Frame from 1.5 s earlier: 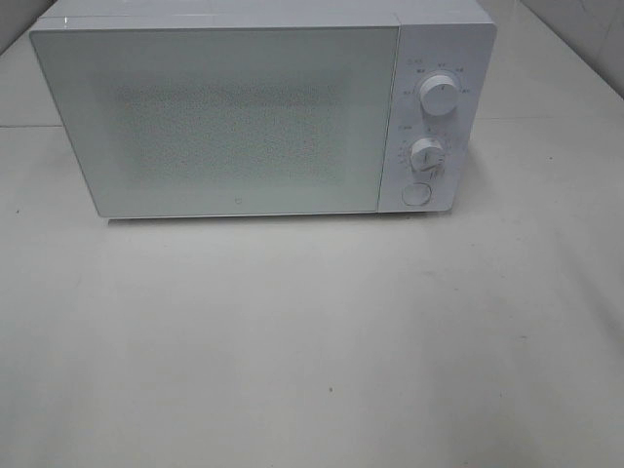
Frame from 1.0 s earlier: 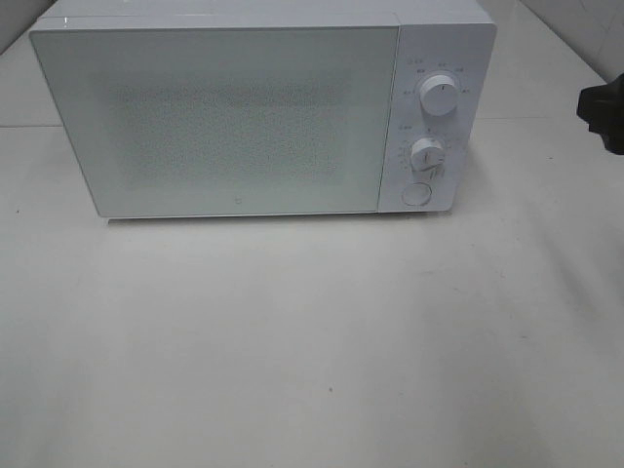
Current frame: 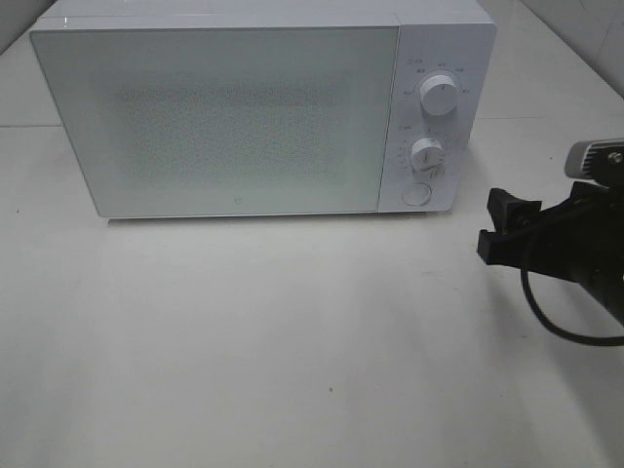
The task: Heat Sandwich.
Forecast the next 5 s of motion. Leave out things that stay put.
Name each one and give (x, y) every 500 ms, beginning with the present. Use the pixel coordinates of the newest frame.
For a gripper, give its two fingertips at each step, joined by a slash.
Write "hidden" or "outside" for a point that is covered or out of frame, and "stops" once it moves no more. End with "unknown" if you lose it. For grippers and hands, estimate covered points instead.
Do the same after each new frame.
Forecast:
black robot gripper: (488, 207)/(495, 193) (462, 212)/(471, 199) (435, 217)/(447, 205) (456, 204)/(456, 193) (465, 226)/(464, 216) (467, 230)/(466, 221) (432, 213)/(431, 205) (410, 209)/(409, 202) (412, 198)/(412, 192) stops

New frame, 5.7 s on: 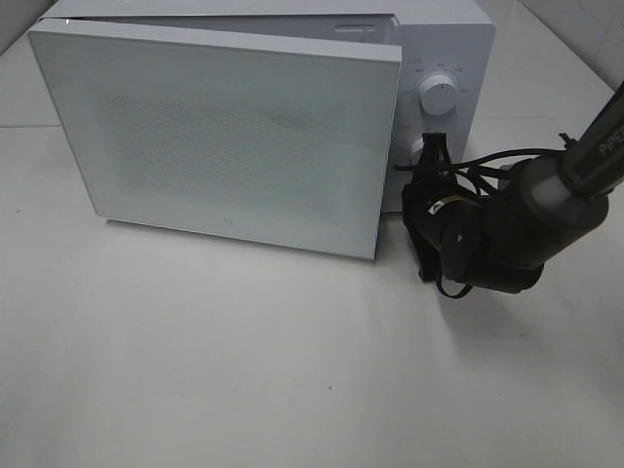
white microwave door: (223, 138) (176, 195) (135, 224) stops
black robot gripper: (411, 196)/(411, 190) (411, 196)/(411, 190) (409, 195)/(409, 189) (411, 188)/(411, 181) (412, 204)/(415, 193) (412, 219)/(418, 205) (420, 246)/(426, 227) (433, 265)/(439, 244) (442, 284)/(457, 243) (455, 285)/(475, 227) (439, 265)/(455, 205)

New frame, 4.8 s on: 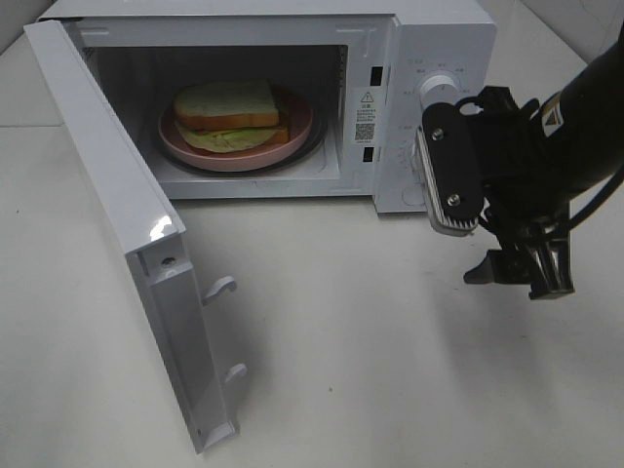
pink plate with sandwich: (235, 128) (235, 128) (235, 128) (235, 128) (235, 128) (235, 128) (252, 115) (252, 115) (245, 121) (228, 135) (239, 158)
black robot gripper: (465, 280)/(484, 216) (409, 249)/(423, 192) (352, 217)/(362, 167) (307, 198)/(313, 151) (277, 190)/(281, 143) (262, 183)/(266, 142) (261, 160)/(262, 149) (269, 162)/(268, 152) (279, 167)/(275, 157) (282, 169)/(277, 161) (301, 187)/(296, 179)

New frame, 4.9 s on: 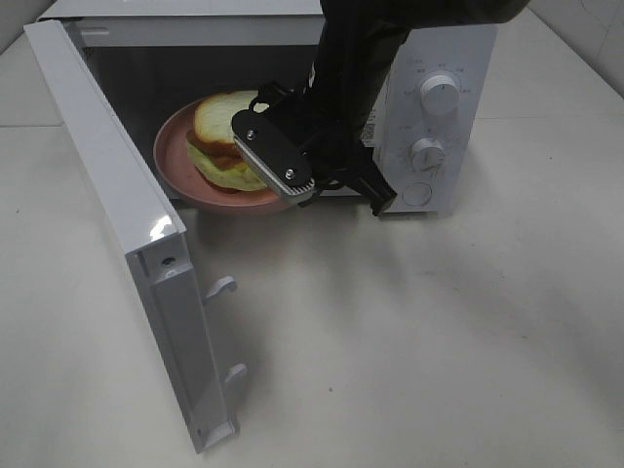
pink plate with sandwich: (236, 154) (265, 183) (310, 222) (371, 250) (448, 268) (509, 268) (557, 258) (605, 248) (622, 245) (622, 248) (622, 270)
black robot gripper: (297, 183)/(293, 175) (331, 210)/(326, 202) (382, 247)/(377, 239) (449, 272)/(444, 263) (519, 306)/(516, 296) (560, 318)/(558, 307) (582, 309)/(582, 297) (605, 299)/(606, 288) (618, 290)/(619, 279) (622, 282)/(622, 271) (621, 301)/(622, 290)

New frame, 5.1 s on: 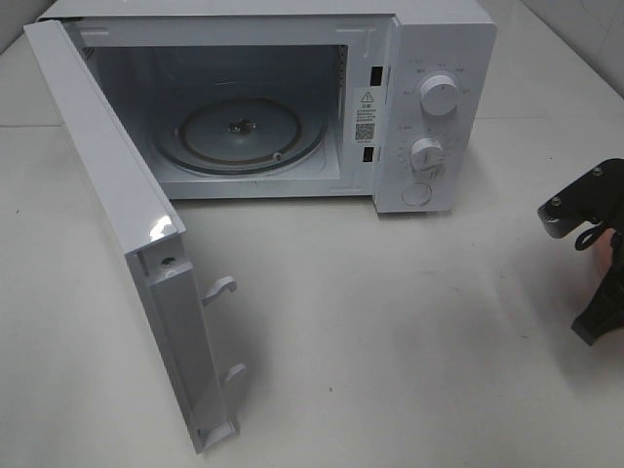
pink plate with sandwich: (622, 275) (622, 287) (622, 290) stops
black robot gripper: (620, 306)/(622, 295) (599, 317)/(604, 306) (590, 327)/(598, 307) (584, 337)/(596, 303) (579, 340)/(593, 296) (580, 316)/(592, 274) (602, 299)/(612, 259) (621, 288)/(622, 252) outside outside outside

